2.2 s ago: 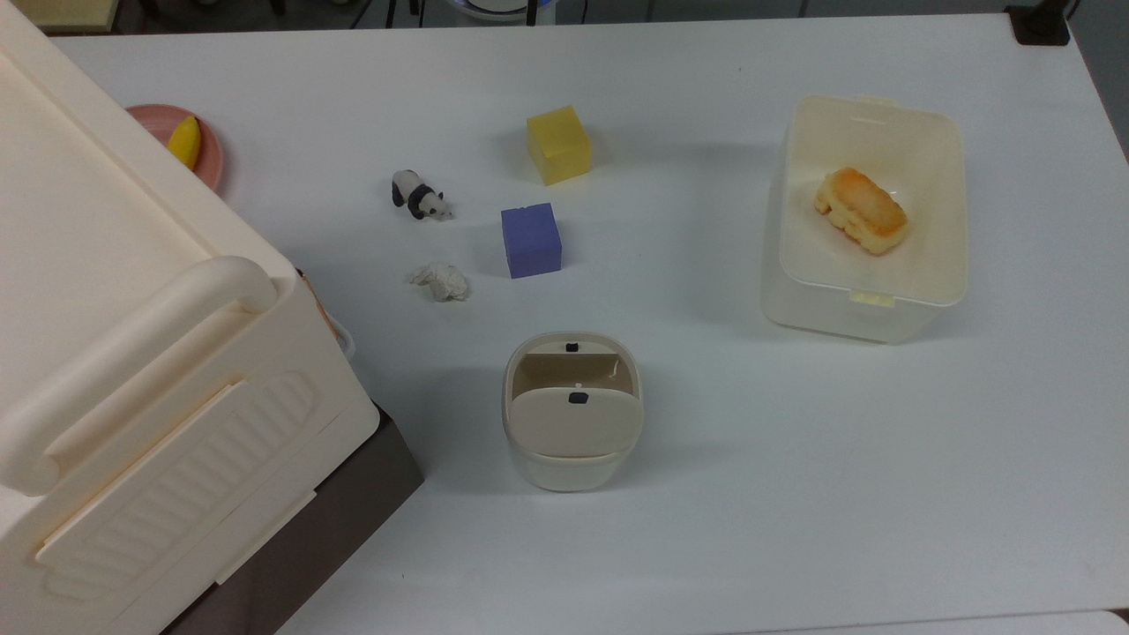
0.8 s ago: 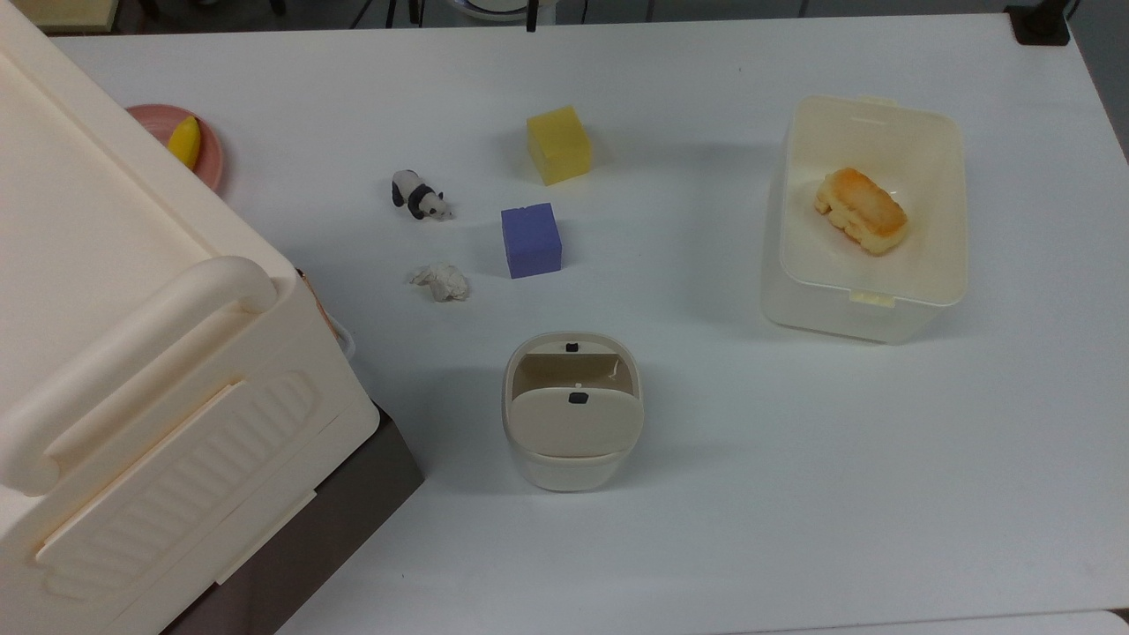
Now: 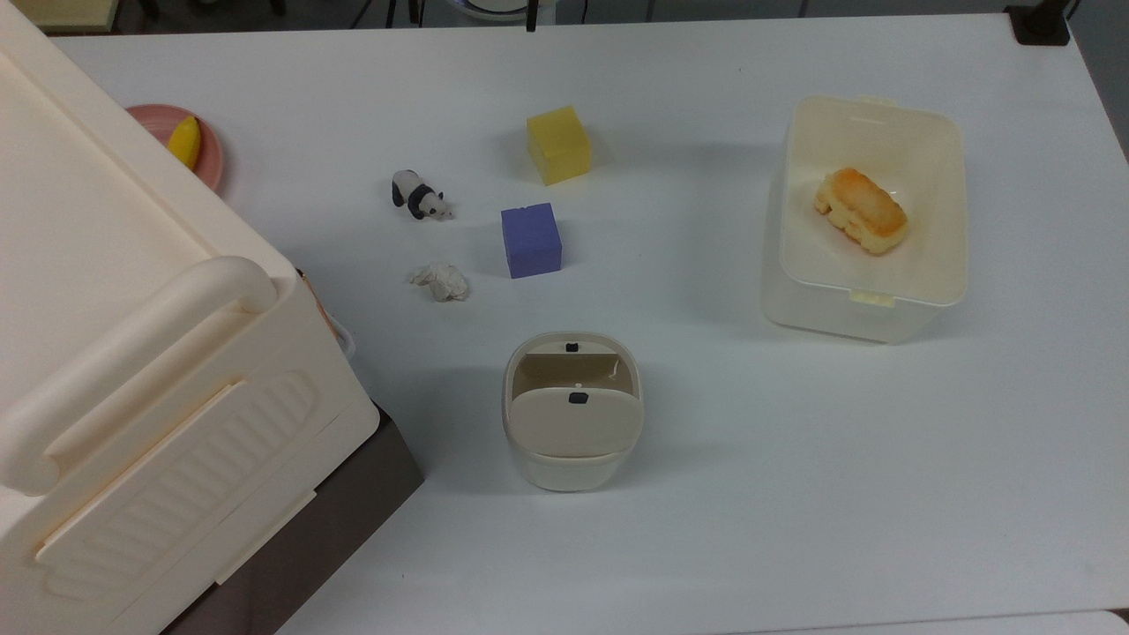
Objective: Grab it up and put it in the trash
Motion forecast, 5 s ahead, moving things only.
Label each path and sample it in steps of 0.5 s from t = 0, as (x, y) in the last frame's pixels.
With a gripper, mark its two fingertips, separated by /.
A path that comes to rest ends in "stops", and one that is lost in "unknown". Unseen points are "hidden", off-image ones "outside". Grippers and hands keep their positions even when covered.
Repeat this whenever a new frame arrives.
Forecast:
gripper: (422, 19)/(525, 28) (418, 18)/(522, 27) (418, 15)/(523, 24) (414, 14)/(518, 23) (396, 69)/(497, 80) (385, 153)/(483, 163) (397, 204)/(486, 209) (407, 205)/(493, 208) (403, 223)/(484, 225) (389, 250)/(467, 251) (385, 258)/(461, 257)

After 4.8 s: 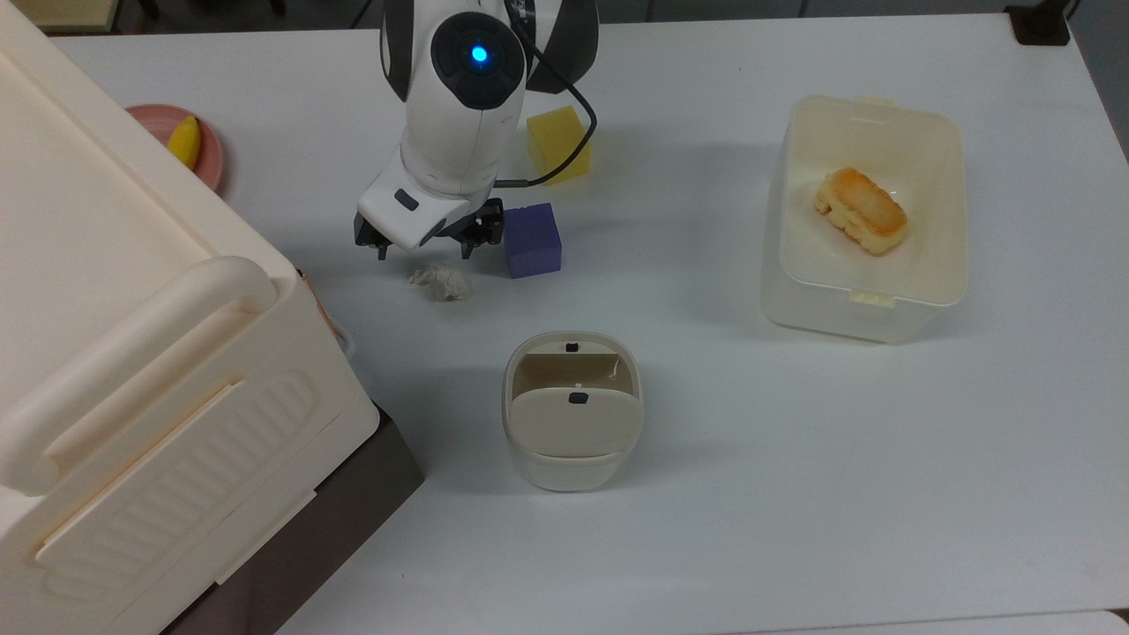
gripper: (384, 256)/(461, 257) (387, 261)/(459, 256) (377, 265)/(445, 247) (377, 271)/(440, 244) (402, 284)/(461, 253) (399, 283)/(440, 256) (398, 281)/(428, 260) (409, 289)/(457, 253) (433, 297)/(476, 258) (420, 294)/(445, 271) (425, 288)/(435, 278)

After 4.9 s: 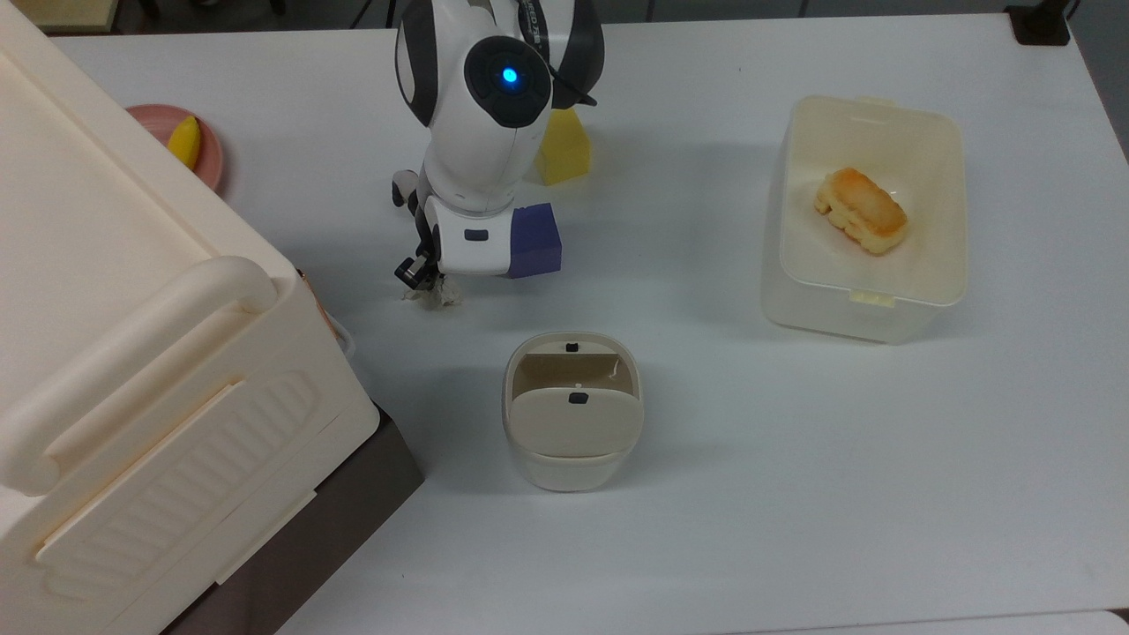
gripper: (425, 289)/(436, 278) (430, 283)/(430, 283) (422, 290)/(437, 277) (404, 301)/(453, 255) (404, 309)/(452, 262) (405, 317)/(452, 270) (414, 312)/(478, 282) (416, 303)/(489, 298) (391, 303)/(466, 312) (397, 305)/(464, 313) (414, 310)/(454, 315)

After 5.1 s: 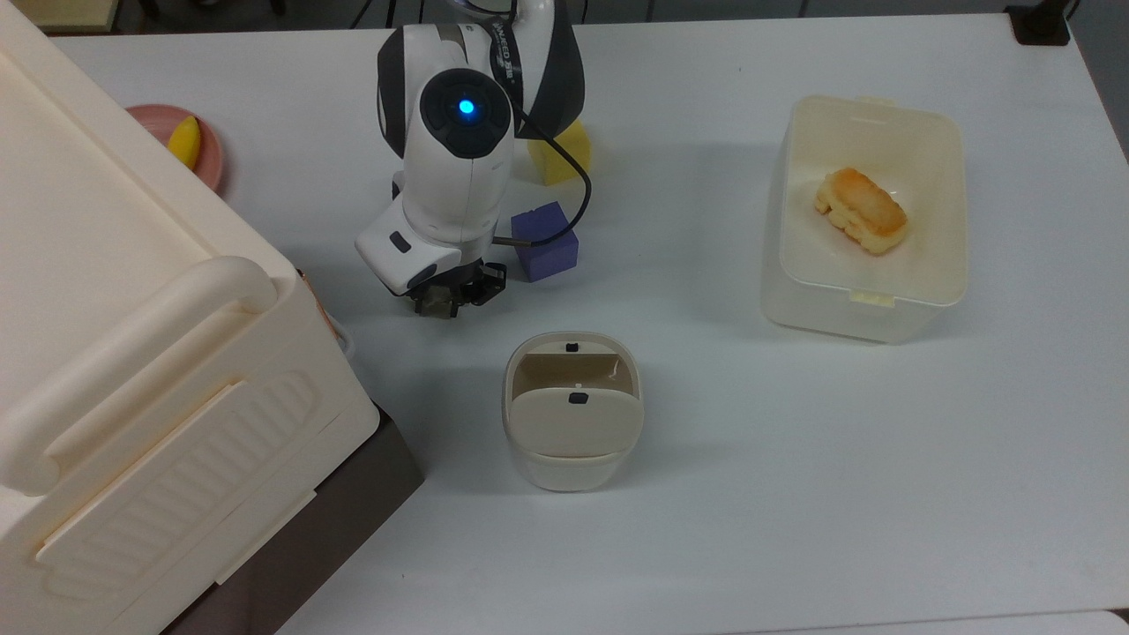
crumpled white tissue: (432, 293) hidden hidden (434, 256) stops
gripper: (418, 311)/(453, 315) (436, 314)/(438, 314) (431, 309)/(483, 316) (450, 289)/(527, 299) (429, 281)/(506, 296) (382, 244)/(459, 266) (398, 222)/(471, 241) (400, 223)/(473, 239) (409, 248)/(482, 260) (409, 250)/(481, 261) (395, 254)/(465, 266)

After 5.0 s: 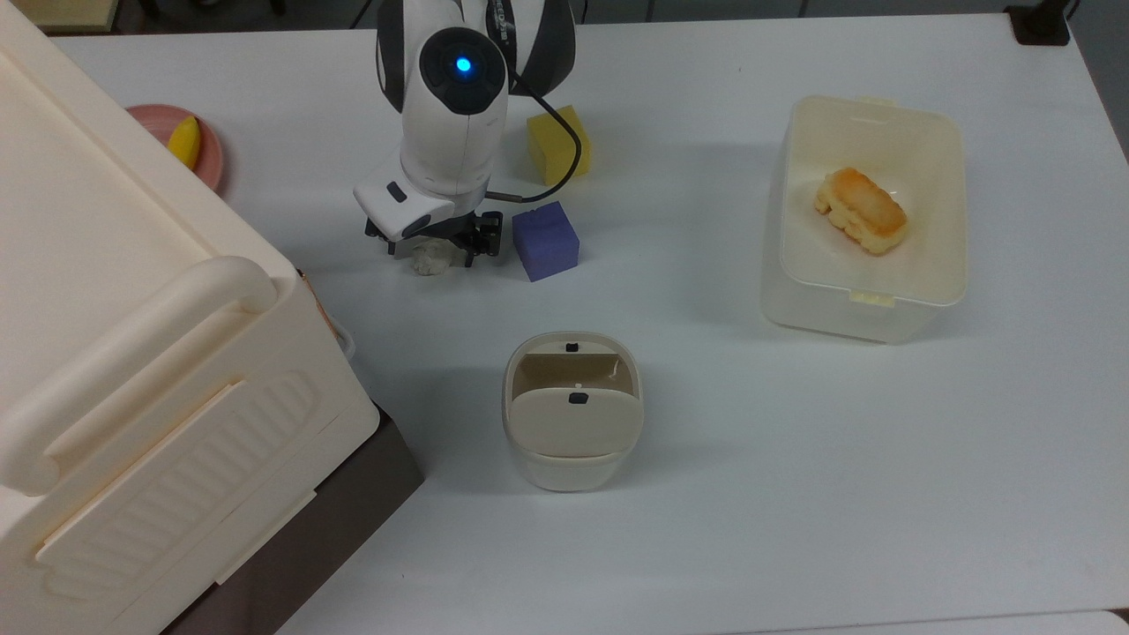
crumpled white tissue: (434, 256) (429, 256) (432, 256) (432, 256) (427, 253) (415, 244) (440, 210) (493, 153) (501, 169) (522, 209) (533, 258)
gripper: (395, 254)/(465, 266) (408, 261)/(451, 268) (426, 266)/(431, 266) (426, 266)/(430, 266) (423, 267)/(427, 268) (404, 263)/(409, 264) (429, 235)/(434, 236) (483, 174)/(488, 175) (483, 180)/(488, 181) (509, 238)/(515, 238) (521, 284)/(526, 284)

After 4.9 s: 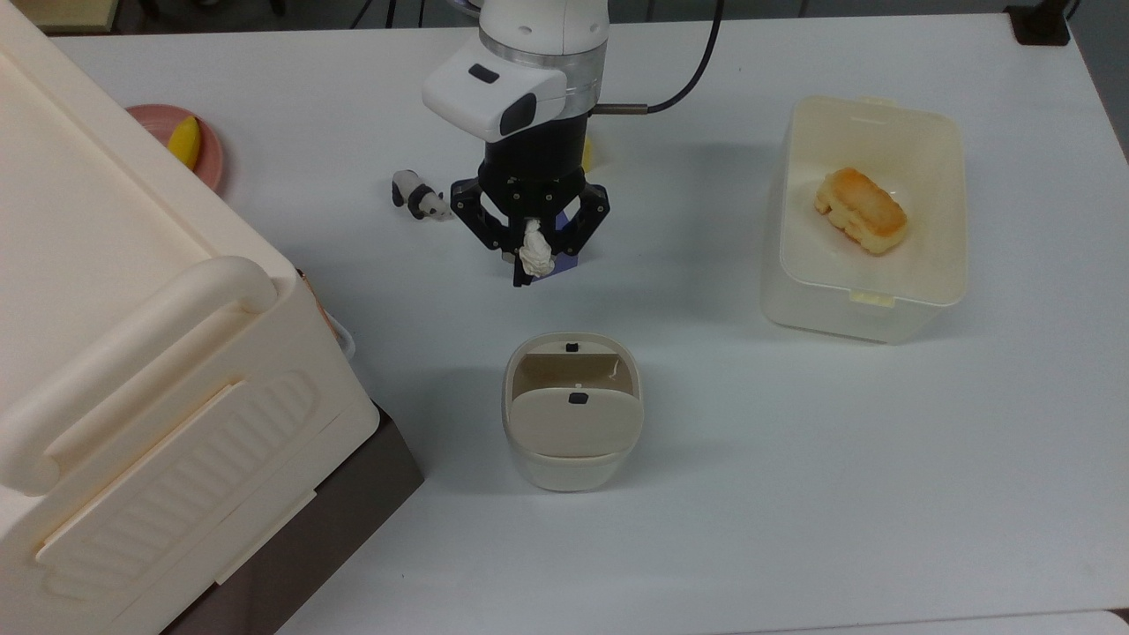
crumpled white tissue: (534, 250) (522, 315) (516, 342) (529, 340) (543, 335) (556, 332) (567, 332) (591, 333) (595, 372) hidden hidden
gripper: (520, 280)/(525, 280) (508, 346)/(513, 345) (500, 375)/(505, 374) (512, 374)/(518, 373) (531, 371)/(537, 370) (536, 370)/(542, 370) (553, 369)/(559, 368) (575, 368)/(581, 367) (568, 370)/(604, 363) (561, 370)/(610, 361) (538, 356)/(635, 339)

